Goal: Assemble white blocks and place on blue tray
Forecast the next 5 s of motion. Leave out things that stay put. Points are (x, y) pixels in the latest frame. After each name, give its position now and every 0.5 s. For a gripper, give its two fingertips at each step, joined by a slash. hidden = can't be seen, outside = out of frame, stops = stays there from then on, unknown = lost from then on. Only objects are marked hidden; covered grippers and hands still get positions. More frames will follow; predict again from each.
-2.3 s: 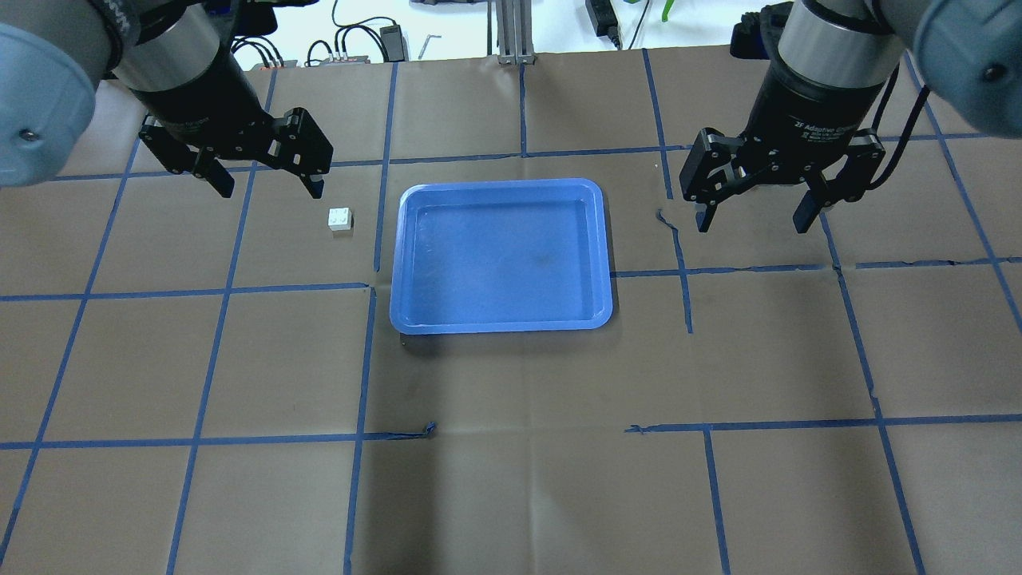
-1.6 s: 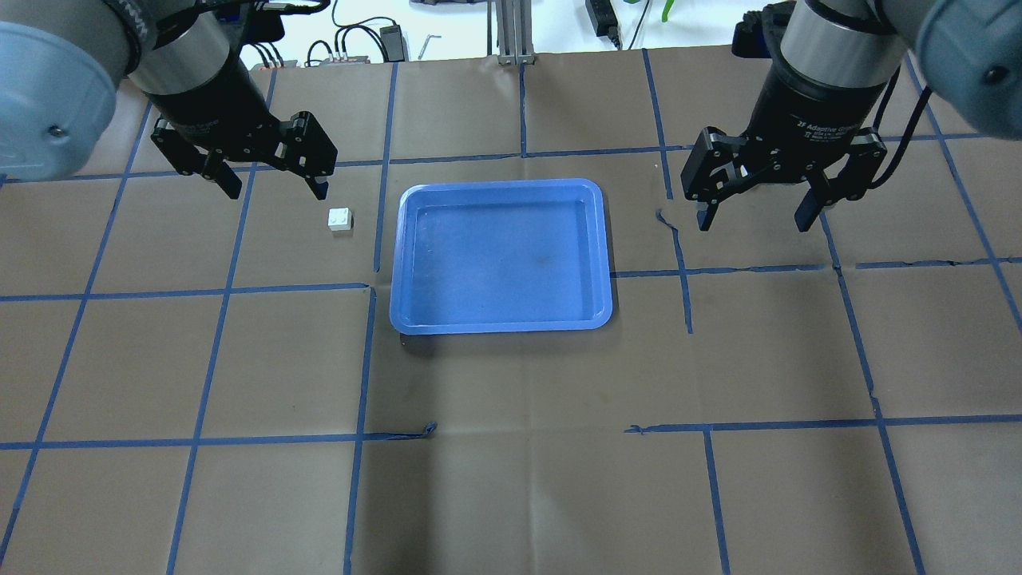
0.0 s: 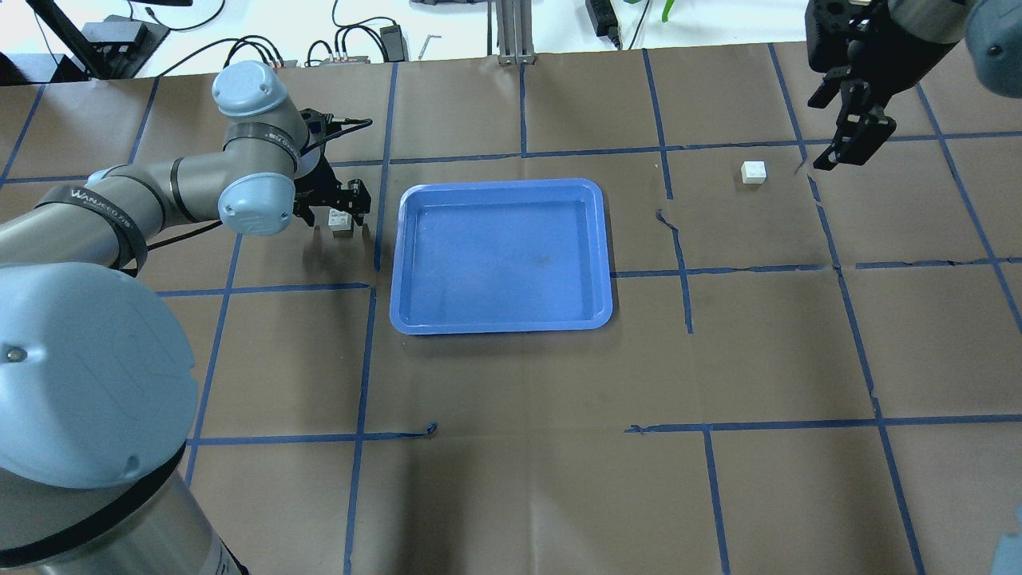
white block: (340, 219) (338, 215) (337, 212) hidden (463, 238) (474, 255) (477, 264) stops
white block: (754, 171) (754, 171) (754, 171) (754, 171) (754, 171) (758, 166) (763, 161) (744, 175) (674, 196) (597, 201) (534, 210)
robot's left gripper: (312, 220)/(360, 219) (328, 222)/(349, 222) (338, 213)/(356, 218) (397, 212)/(407, 228) (457, 234)/(459, 253) (476, 247)/(477, 266) (473, 227)/(476, 270) (440, 198)/(444, 253) (357, 190)/(366, 252) (295, 191)/(343, 241) (259, 198)/(342, 208)
robot's right gripper: (819, 166)/(815, 110) (793, 165)/(785, 114) (771, 185)/(763, 141) (764, 199)/(755, 155) (762, 195)/(753, 157) (757, 184)/(752, 165) (769, 164)/(764, 146) (747, 189)/(742, 169) (674, 207)/(669, 187) (584, 209)/(583, 189) (526, 223)/(529, 204)

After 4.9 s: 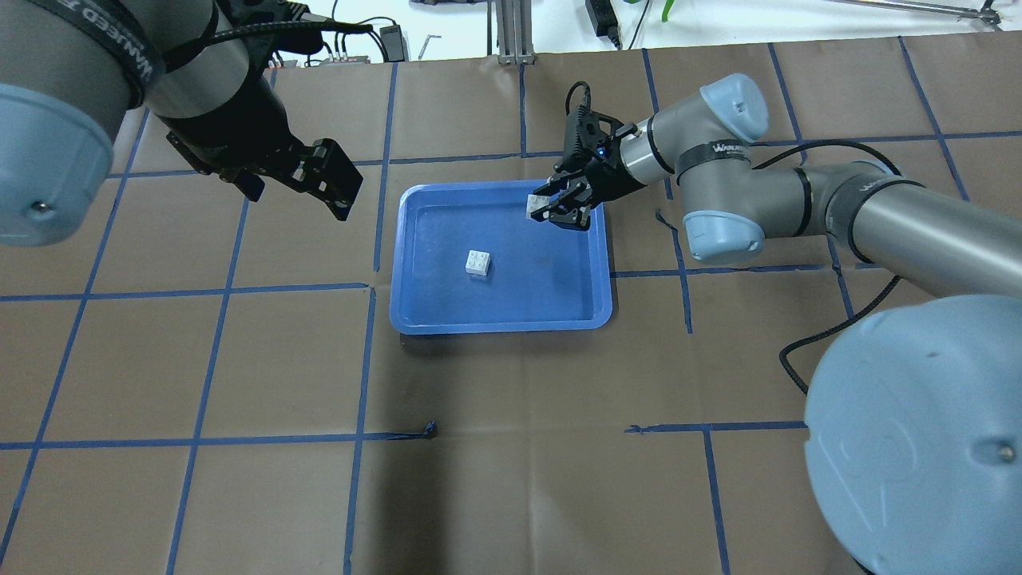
white block: (538, 204) (522, 229) (507, 251) (501, 262) stops
robot's left gripper: (264, 195)/(343, 213) (253, 202)/(339, 204) (250, 202)/(336, 203) (248, 202)/(334, 203) stops
robot's right gripper: (535, 216)/(538, 198) (512, 247)/(515, 228) (504, 261)/(508, 243) (496, 274)/(499, 255) stops

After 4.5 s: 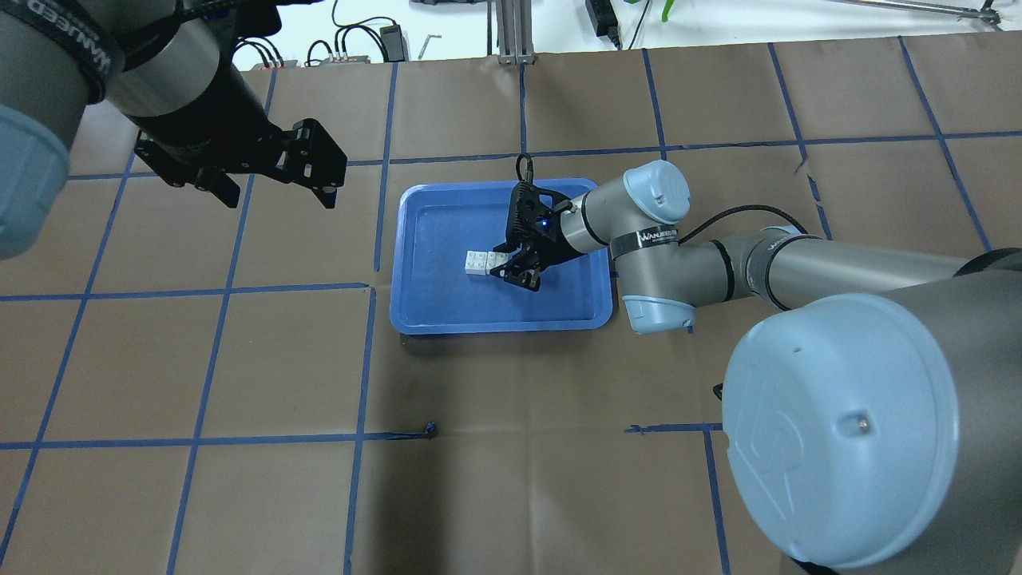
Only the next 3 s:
robot's right gripper: (494, 273)/(497, 254) (494, 275)/(498, 251) (496, 275)/(504, 229) (520, 246)/(542, 201) (574, 239)/(610, 201) (653, 236)/(709, 212) (705, 216)/(779, 203)

